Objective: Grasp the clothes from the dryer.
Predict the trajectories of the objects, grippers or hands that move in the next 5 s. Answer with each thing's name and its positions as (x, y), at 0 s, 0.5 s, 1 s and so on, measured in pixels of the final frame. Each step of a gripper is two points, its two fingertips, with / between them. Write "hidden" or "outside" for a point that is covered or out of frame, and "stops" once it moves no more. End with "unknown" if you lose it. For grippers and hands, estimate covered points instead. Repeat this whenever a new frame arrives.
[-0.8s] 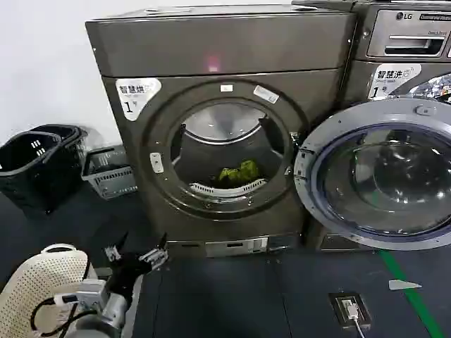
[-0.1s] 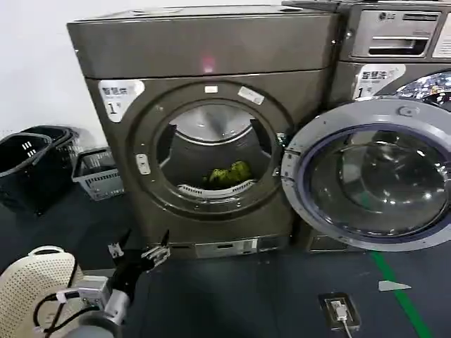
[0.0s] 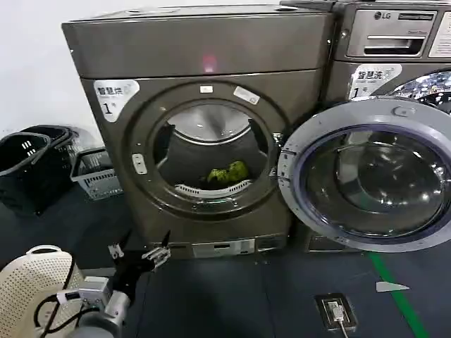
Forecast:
yellow-green cloth: (228, 174) (216, 174) (211, 176) (206, 178) (201, 182) (199, 192) (199, 200) (198, 210) stops
black two-finger gripper: (131, 229)/(170, 230) (131, 232)/(170, 233) (132, 230)/(171, 231) (134, 227)/(172, 229) (134, 224)/(173, 227) (133, 223)/(172, 226) (133, 220)/(171, 225) (133, 220)/(171, 225) (143, 201)/(178, 205) (153, 181)/(185, 184) (169, 166)/(197, 171)

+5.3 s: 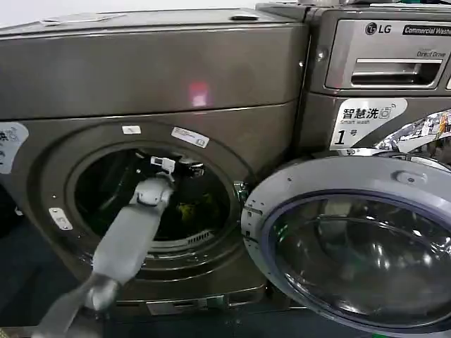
yellow-green cloth: (198, 210) (198, 210) (198, 210) (198, 210) (198, 210) (200, 212) (202, 211) (206, 207) (210, 201) (209, 187) (185, 185)
black two-finger gripper: (185, 163)/(209, 174) (188, 194)/(207, 201) (187, 211)/(197, 215) (191, 213)/(196, 221) (194, 214)/(201, 222) (197, 215)/(202, 221) (200, 213)/(203, 216) (205, 202)/(208, 206) (208, 188)/(210, 192) (198, 164)/(202, 167) (178, 156)/(182, 158)

